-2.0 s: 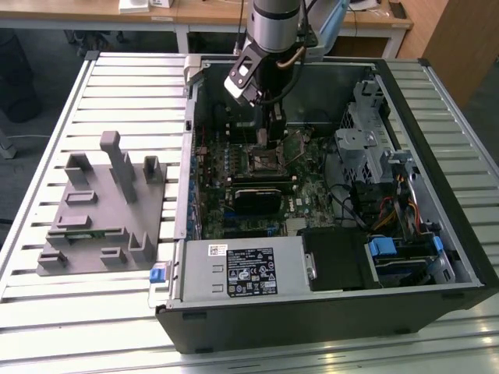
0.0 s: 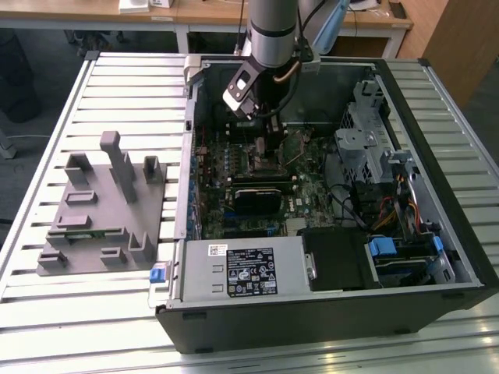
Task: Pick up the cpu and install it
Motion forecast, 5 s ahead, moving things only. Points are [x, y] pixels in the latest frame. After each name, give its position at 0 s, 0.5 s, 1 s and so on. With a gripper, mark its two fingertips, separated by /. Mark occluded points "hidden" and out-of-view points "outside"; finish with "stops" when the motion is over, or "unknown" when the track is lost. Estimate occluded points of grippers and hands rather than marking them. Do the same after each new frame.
square silver CPU: [266, 146] [265, 149] [265, 150] [265, 152] [264, 153] [264, 154] stops
robot gripper: [269, 156]/[265, 140] [268, 159]/[264, 143] [268, 161]/[264, 144] [267, 162]/[264, 146] [267, 163]/[264, 146] [267, 164]/[263, 148] stops

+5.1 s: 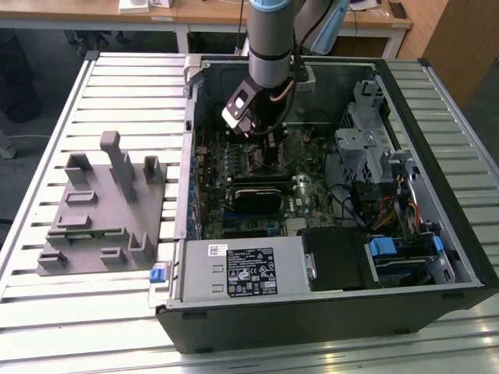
robot gripper: [267, 168]/[263, 151] [267, 168]/[263, 151] [267, 168]/[263, 151] [267, 168]/[263, 150] [266, 166]/[263, 150] [266, 164]/[263, 149] [266, 162]/[263, 148] [266, 159]/[264, 148] [265, 156]/[264, 149] stops

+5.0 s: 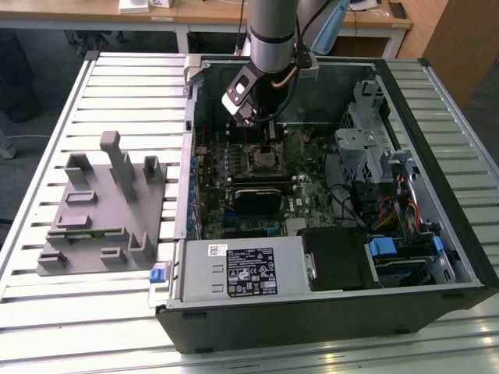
robot gripper: [265, 152]/[264, 147] [265, 150]/[264, 146] [265, 149]/[264, 144] [265, 146]/[264, 141] [265, 142]/[264, 137] [266, 135]/[265, 131] [267, 131]/[266, 126] [268, 131]/[267, 126] [273, 131]/[272, 126] [281, 132]/[280, 127] [285, 132]/[285, 127]

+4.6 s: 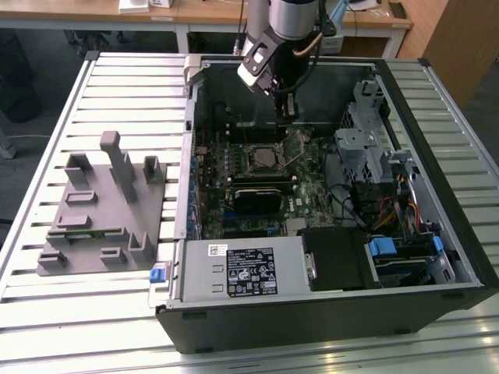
robot gripper: [282, 132]/[281, 127] [286, 132]/[285, 128] [289, 133]/[289, 128] [292, 134]/[291, 129] [294, 134]/[293, 130] [297, 135]/[296, 130] [300, 136]/[299, 131] [303, 136]/[302, 132] [305, 137]/[304, 132] stops

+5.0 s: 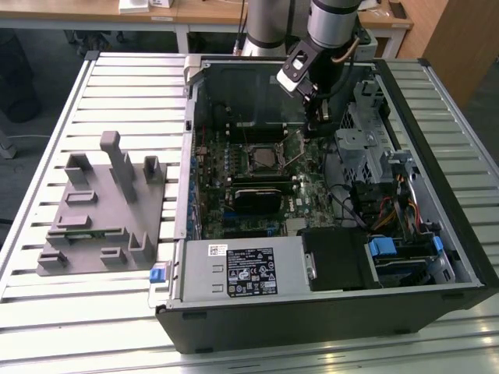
metal CPU socket retention frame: [292, 147] [292, 147] [292, 147] [292, 147] [292, 147] [292, 147] [292, 147] [291, 147] [288, 148] [282, 150] [276, 153]

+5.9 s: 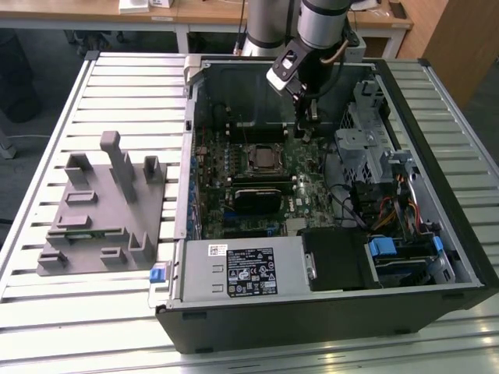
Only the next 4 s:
robot gripper: [299, 136]/[299, 132] [299, 136]/[299, 132] [299, 136]/[298, 132] [297, 136]/[296, 132] [291, 138]/[291, 133] [288, 140]/[287, 136] [286, 142]/[285, 137] [283, 143]/[282, 138] [280, 144]/[280, 139]

